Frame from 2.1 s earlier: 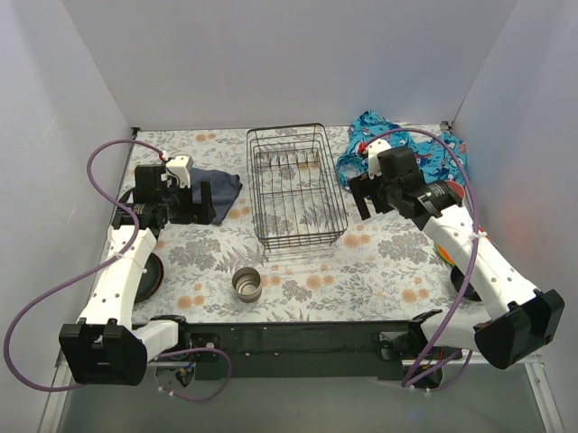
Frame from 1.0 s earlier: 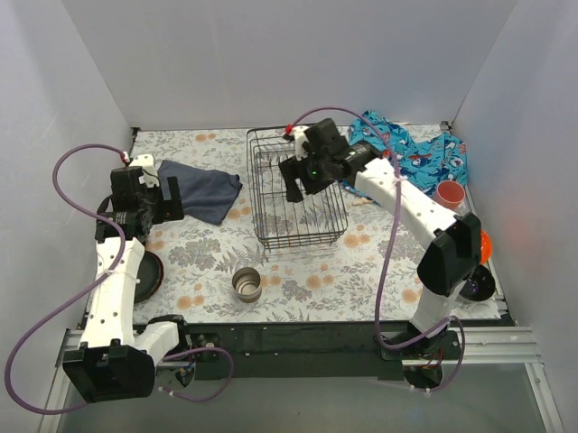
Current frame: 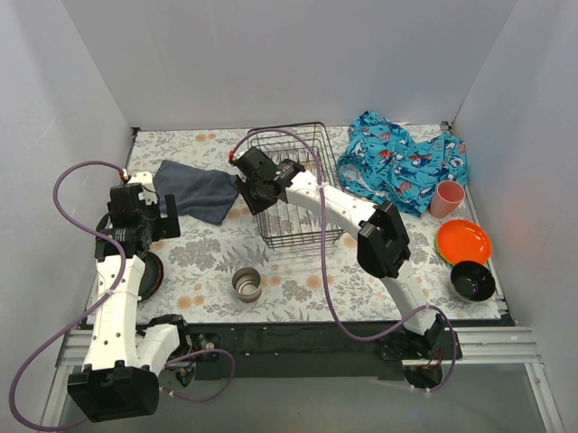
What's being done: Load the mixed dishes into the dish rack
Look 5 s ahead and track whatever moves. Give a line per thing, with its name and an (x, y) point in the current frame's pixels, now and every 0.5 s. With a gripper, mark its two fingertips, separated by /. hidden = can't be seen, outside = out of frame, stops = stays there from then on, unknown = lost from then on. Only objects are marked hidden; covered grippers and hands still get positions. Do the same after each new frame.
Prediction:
wire dish rack: (296, 186) (302, 183) (308, 180) (311, 175) (310, 170) stops
cream cup with brown band: (247, 284) (247, 284) (247, 284) (247, 284) (247, 284) (247, 284) (246, 282) (247, 267) (257, 227) (268, 189) (276, 187)
robot's left gripper: (134, 231)/(172, 225) (141, 228)/(177, 223) (145, 228)/(181, 224) (150, 228)/(185, 224) (165, 224)/(198, 224) (208, 244)/(225, 254) (235, 264)/(243, 272) (239, 247)/(240, 249) (231, 189)/(233, 191) (260, 185)/(261, 187) (265, 183)/(266, 185)
robot's right gripper: (253, 211)/(260, 207) (267, 208)/(267, 208) (270, 203)/(270, 203) (273, 195)/(273, 195) (264, 193)/(274, 190) (275, 190)/(292, 181) (313, 208)/(330, 198) (307, 199)/(322, 195) (295, 167)/(301, 180) (284, 168)/(291, 186) (277, 170)/(286, 188)

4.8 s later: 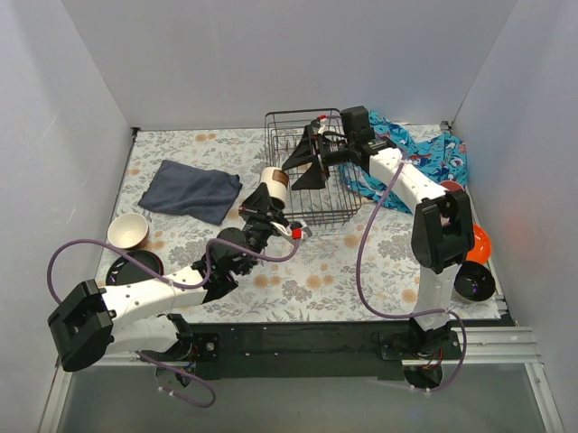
cream cup with brown band: (275, 186) (277, 187) (279, 188) (284, 172) (296, 140) (308, 113) (317, 112) (320, 122) (320, 129) stops
robot's left gripper: (265, 183)/(267, 185) (268, 185)/(270, 187) (271, 185)/(272, 187) (269, 176)/(281, 194) (258, 181)/(279, 210) (239, 191)/(264, 217) (232, 199)/(257, 223) (230, 201)/(256, 225) (230, 202)/(257, 227) (236, 199)/(263, 225) (234, 196)/(263, 222)
robot's right gripper: (282, 168)/(290, 187) (272, 169)/(280, 187) (273, 173)/(281, 188) (274, 168)/(281, 180) (294, 123)/(305, 127) (305, 95)/(323, 90) (311, 105)/(330, 100) (313, 116)/(332, 112) (314, 127)/(332, 123) (314, 114)/(339, 106) (358, 130)/(384, 121)

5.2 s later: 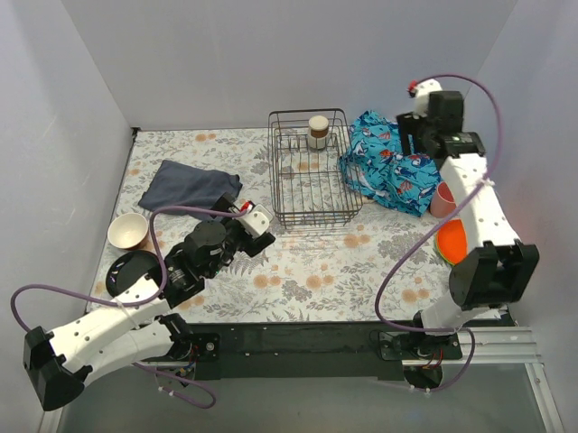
pink cup: (447, 198) (447, 198) (447, 199) (445, 199) hidden (343, 163) (321, 161) (304, 158) (292, 158) (289, 156) (281, 135)
robot's left gripper: (236, 198)/(265, 225) (252, 201)/(278, 228) (252, 196)/(278, 222) (250, 195)/(279, 218) (261, 149)/(289, 150) (283, 157)/(292, 139) (289, 159)/(294, 135) (292, 157)/(294, 137) (287, 159)/(290, 139) (287, 159)/(289, 143) (278, 130)/(282, 118)
robot's right gripper: (406, 145)/(433, 137) (433, 197)/(458, 192) (429, 196)/(447, 192) (435, 198)/(435, 198) (380, 159)/(380, 159) (330, 180)/(330, 180) (306, 178)/(306, 178) (292, 177)/(292, 177) (283, 177)/(283, 177) (277, 181)/(279, 178) (295, 201)/(304, 185)

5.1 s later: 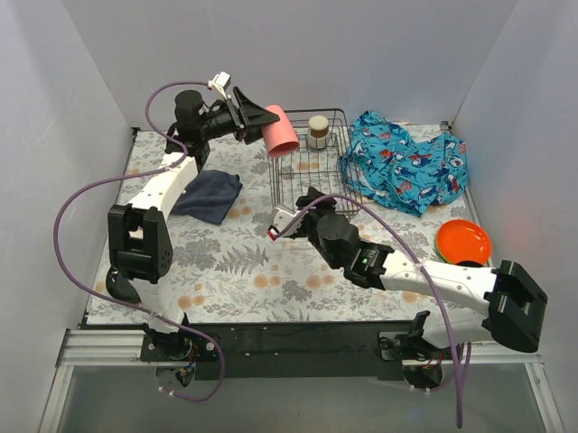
pink cup: (279, 131) (271, 114) (281, 116) (295, 115) (293, 119) (292, 124) (294, 131) stops
robot's left gripper: (275, 128)/(279, 117) (261, 100)/(270, 95) (278, 116)/(292, 116) (286, 105)/(303, 111) (282, 115)/(300, 120) (283, 117)/(301, 122) (285, 118)/(308, 126) (271, 97)/(299, 105) (202, 122)/(234, 129) (187, 191)/(215, 202) (194, 198)/(219, 207)
robot's right gripper: (300, 205)/(309, 188) (334, 198)/(346, 182) (343, 195)/(357, 182) (352, 200)/(365, 187) (358, 204)/(371, 194) (359, 205)/(371, 196) (359, 205)/(371, 196) (356, 206)/(369, 196) (341, 185)/(360, 173) (365, 188)/(386, 179) (419, 230)/(439, 225)

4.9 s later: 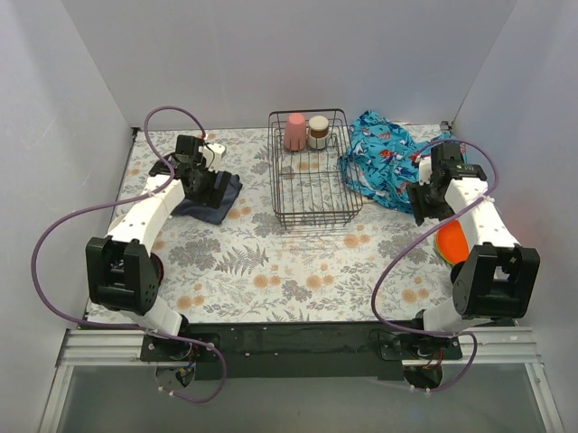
tan bowl with black interior: (472, 281) (472, 281) (472, 281) (470, 281) (422, 215) (333, 164) (297, 178) (296, 186) (300, 184) (313, 185) (326, 187)
robot's left gripper: (194, 196)/(219, 205) (194, 195)/(219, 204) (195, 185)/(220, 194) (200, 189)/(225, 196) (208, 181)/(232, 188) (209, 185)/(232, 193) (236, 154)/(255, 160) (266, 168)/(283, 173) (267, 166)/(283, 172) (264, 164)/(282, 170) (195, 175)/(217, 182)
robot's right gripper: (419, 223)/(439, 219) (433, 274)/(453, 269) (439, 284)/(457, 281) (451, 288)/(451, 288) (401, 199)/(401, 199) (322, 160)/(322, 160) (303, 176)/(303, 176) (299, 184)/(299, 184) (309, 176)/(311, 178) (327, 182)/(334, 181) (332, 179)/(339, 178)

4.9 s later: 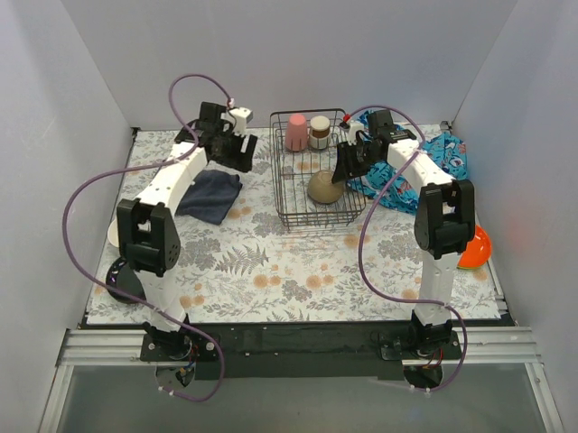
red bowl with white interior: (128, 231) (128, 231) (128, 231) (130, 230) (133, 228) (140, 199) (217, 165) (291, 167) (312, 174) (323, 184) (327, 197)
robot's left gripper: (230, 161)/(251, 168) (154, 213)/(171, 217) (143, 228)/(158, 232) (141, 237)/(148, 238) (147, 236)/(150, 236) (150, 210)/(153, 210) (219, 161)/(222, 161) (296, 162)/(297, 161) (317, 168)/(317, 167) (319, 182)/(319, 181) (323, 197)/(323, 196)
robot's right gripper: (332, 181)/(340, 179) (331, 173)/(338, 171) (327, 174)/(332, 172) (311, 184)/(311, 184) (319, 185)/(319, 185) (317, 185)/(317, 185) (336, 156)/(336, 156) (368, 165)/(368, 165) (383, 166)/(383, 166) (384, 170)/(384, 170) (385, 174)/(385, 174)

